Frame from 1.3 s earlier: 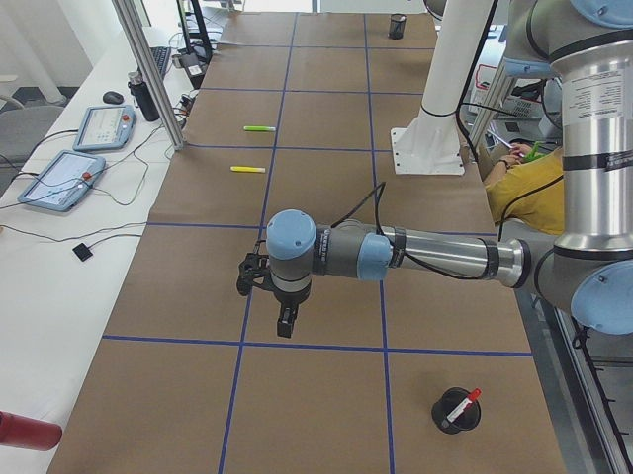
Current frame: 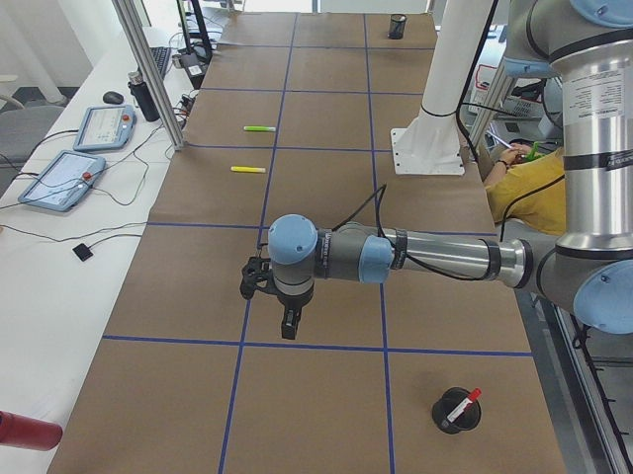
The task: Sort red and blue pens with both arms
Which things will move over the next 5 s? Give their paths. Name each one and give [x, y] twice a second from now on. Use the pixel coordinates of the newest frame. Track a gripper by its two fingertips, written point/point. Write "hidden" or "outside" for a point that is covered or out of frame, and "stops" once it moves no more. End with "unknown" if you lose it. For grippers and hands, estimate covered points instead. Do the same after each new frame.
robot's left gripper: [291, 333]/[299, 298] [291, 332]/[299, 297] [287, 328]/[296, 294] [284, 327]/[294, 294] [284, 326]/[295, 294] [283, 326]/[294, 293] [283, 325]/[294, 293] [283, 325]/[294, 293] stops
robot's right gripper: outside [319, 10]/[320, 3] [314, 22]/[314, 14] [316, 25]/[315, 16] [318, 24]/[317, 15] [325, 22]/[322, 14] stops

